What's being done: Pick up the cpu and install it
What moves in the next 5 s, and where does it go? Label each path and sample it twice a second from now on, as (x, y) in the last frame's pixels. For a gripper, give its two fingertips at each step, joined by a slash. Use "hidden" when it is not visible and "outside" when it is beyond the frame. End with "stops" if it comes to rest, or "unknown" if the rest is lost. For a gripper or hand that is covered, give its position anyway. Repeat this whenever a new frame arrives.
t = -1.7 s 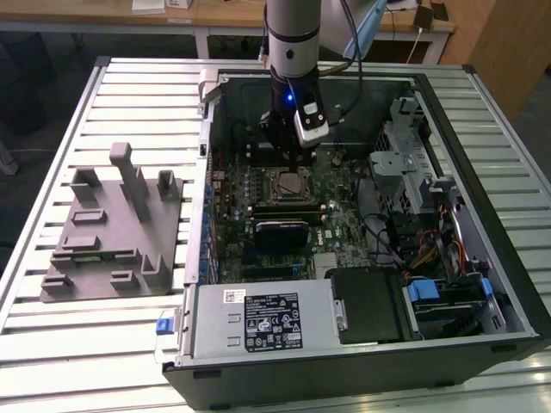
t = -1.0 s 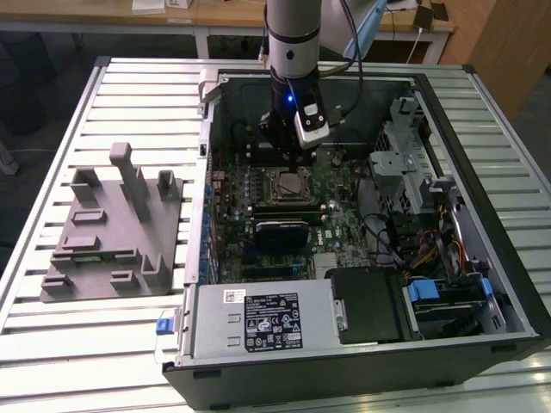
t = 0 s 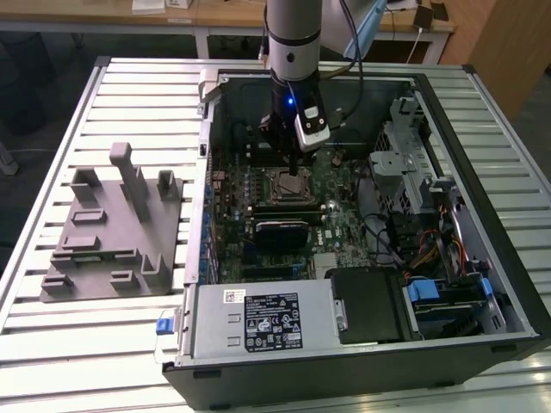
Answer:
black robot gripper: (291, 176)/(295, 176) (291, 176)/(295, 176) (291, 175)/(295, 175) (292, 173)/(296, 173) (292, 172)/(296, 172) (292, 172)/(296, 172) (292, 174)/(296, 174) (293, 178)/(297, 178) (293, 182)/(297, 182) (293, 186)/(298, 186) (293, 189)/(297, 189)

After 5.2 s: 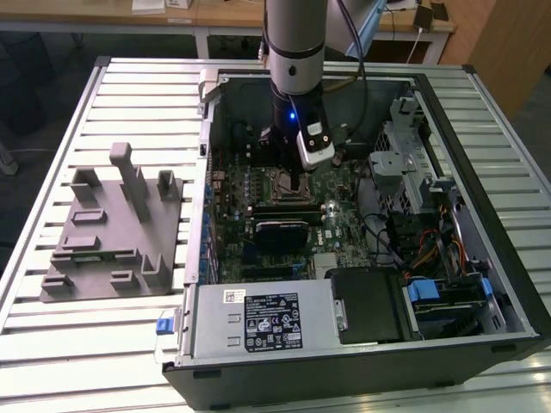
black robot gripper: (293, 190)/(297, 190) (291, 193)/(296, 193) (290, 194)/(294, 194) (288, 195)/(293, 195) (286, 197)/(290, 197) (283, 199)/(288, 199) (281, 201)/(286, 201) (280, 202)/(284, 202) (277, 204)/(282, 204) stops

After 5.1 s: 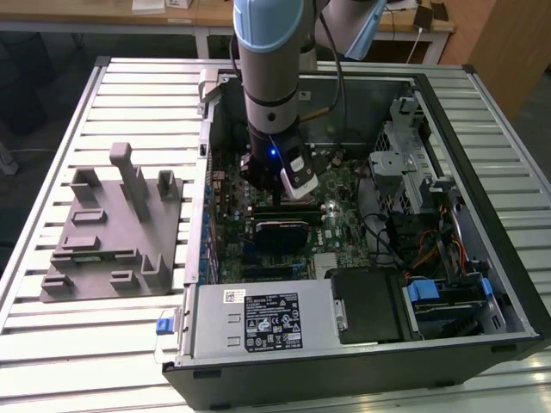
black robot gripper: (275, 206)/(279, 206) (273, 207)/(277, 207) (272, 207)/(276, 207) (270, 207)/(275, 207) (269, 207)/(273, 207) (269, 204)/(273, 204) (269, 199)/(273, 199) (269, 194)/(273, 194) (269, 190)/(274, 190) (272, 187)/(277, 187) (276, 184)/(280, 184)

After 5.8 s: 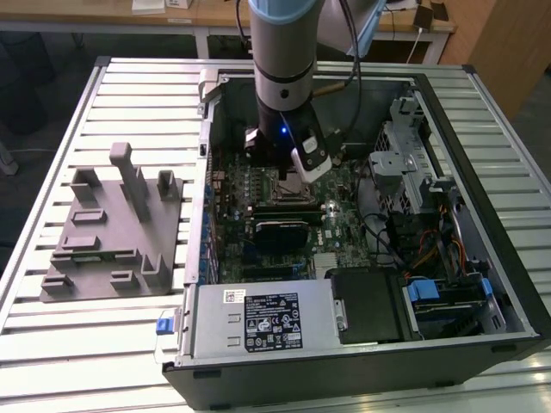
black robot gripper: (281, 180)/(285, 180) (283, 183)/(287, 183) (285, 186)/(289, 186) (286, 188)/(291, 188) (288, 191)/(292, 191) (285, 195)/(290, 195) (282, 198)/(286, 198) (280, 200)/(284, 200) (278, 201)/(282, 201) stops

